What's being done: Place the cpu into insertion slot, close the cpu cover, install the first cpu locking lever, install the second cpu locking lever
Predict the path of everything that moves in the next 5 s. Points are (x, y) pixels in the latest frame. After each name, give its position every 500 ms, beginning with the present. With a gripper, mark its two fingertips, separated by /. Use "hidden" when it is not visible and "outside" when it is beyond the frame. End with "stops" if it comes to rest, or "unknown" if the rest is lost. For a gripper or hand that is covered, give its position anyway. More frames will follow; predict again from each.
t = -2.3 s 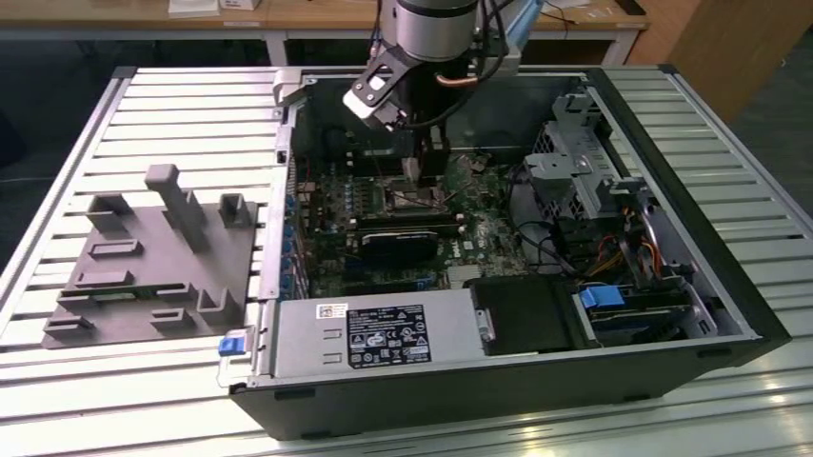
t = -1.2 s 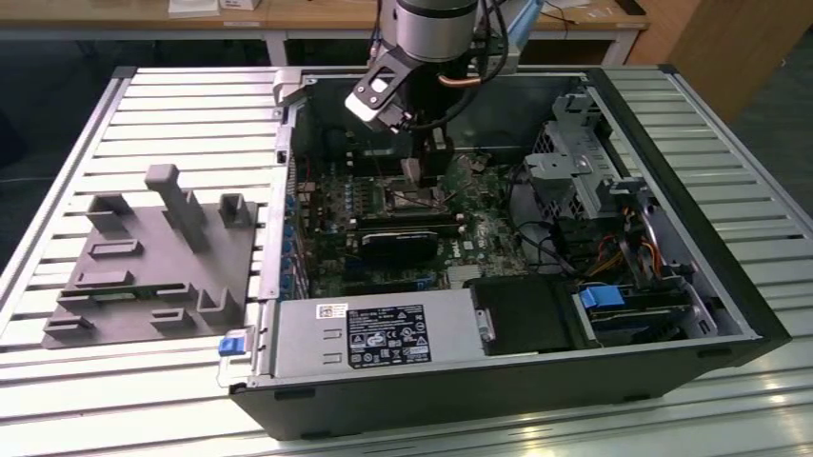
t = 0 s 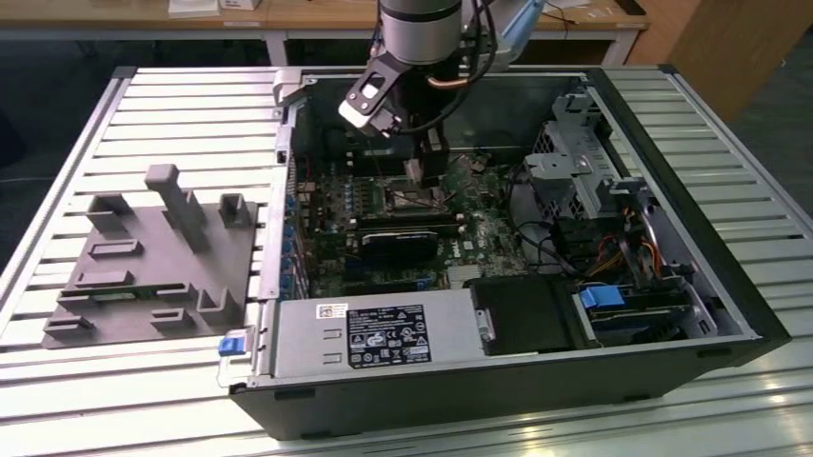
silver CPU chip: (423, 170) (422, 171) (421, 172) (420, 174) (419, 176) (418, 178) (418, 179) (416, 181) stops
gripper: (429, 191)/(423, 168) (428, 192)/(423, 169) (427, 192)/(422, 169) (426, 194)/(421, 171) (425, 197)/(420, 175) (424, 197)/(419, 175) (423, 199)/(418, 177) (421, 202)/(417, 180) stops

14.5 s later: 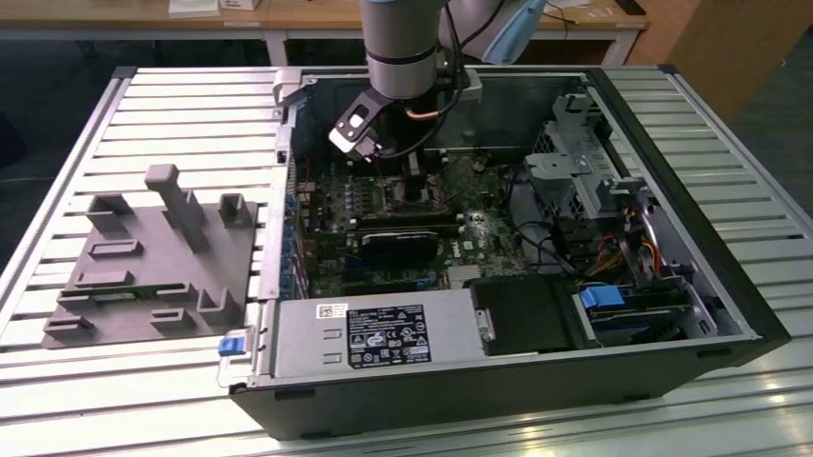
gripper: (413, 204)/(410, 188) (413, 200)/(411, 193) (412, 197)/(412, 196) (408, 197)/(408, 197) (408, 196)/(408, 196) (409, 194)/(409, 194) (414, 194)/(414, 193) (415, 189)/(414, 189) (415, 183)/(415, 183) stops

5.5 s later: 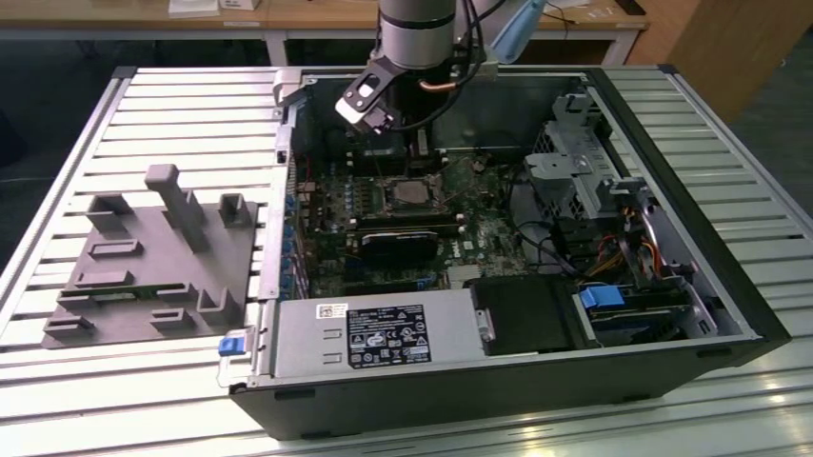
gripper: (415, 181)/(415, 181) (416, 178)/(416, 178) (416, 174)/(416, 174) (417, 171)/(416, 171) (417, 170)/(417, 170) (421, 170)/(421, 170) (430, 170)/(430, 170) (443, 169)/(443, 169) (455, 169)/(455, 169) (468, 168)/(468, 168) (479, 168)/(479, 167)

